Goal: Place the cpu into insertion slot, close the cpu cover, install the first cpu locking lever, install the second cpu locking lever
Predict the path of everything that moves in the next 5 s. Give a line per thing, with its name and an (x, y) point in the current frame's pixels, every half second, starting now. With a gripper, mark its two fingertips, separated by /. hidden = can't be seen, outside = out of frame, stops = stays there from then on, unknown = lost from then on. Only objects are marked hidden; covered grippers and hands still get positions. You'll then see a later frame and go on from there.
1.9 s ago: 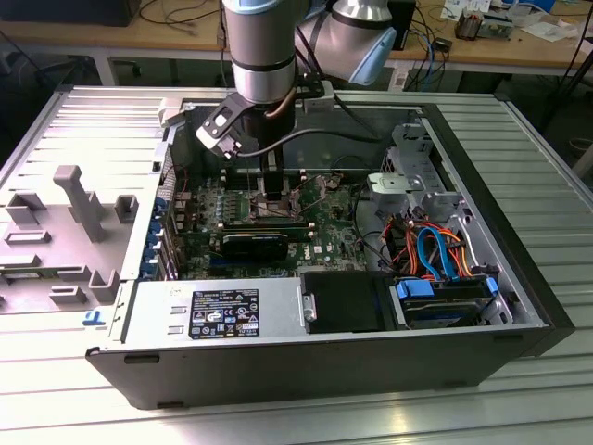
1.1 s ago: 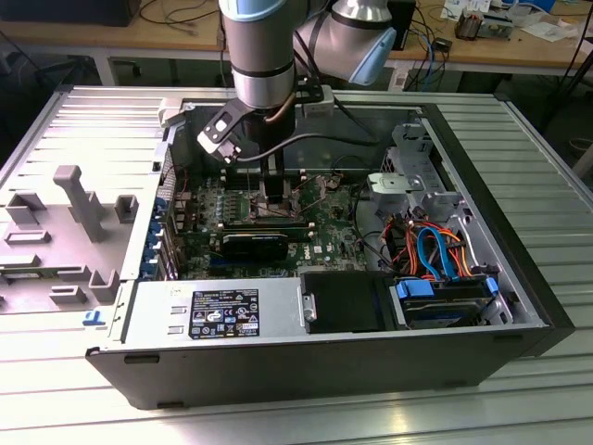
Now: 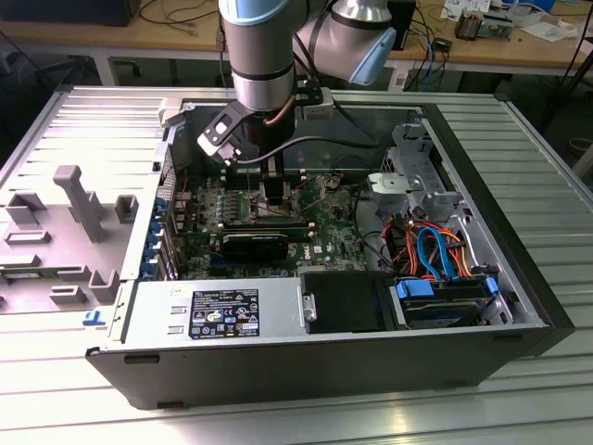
gripper: (275, 203)/(274, 184) (275, 203)/(274, 184) (275, 205)/(274, 186) (275, 208)/(273, 189) (274, 210)/(273, 191) (273, 212)/(272, 193) stops

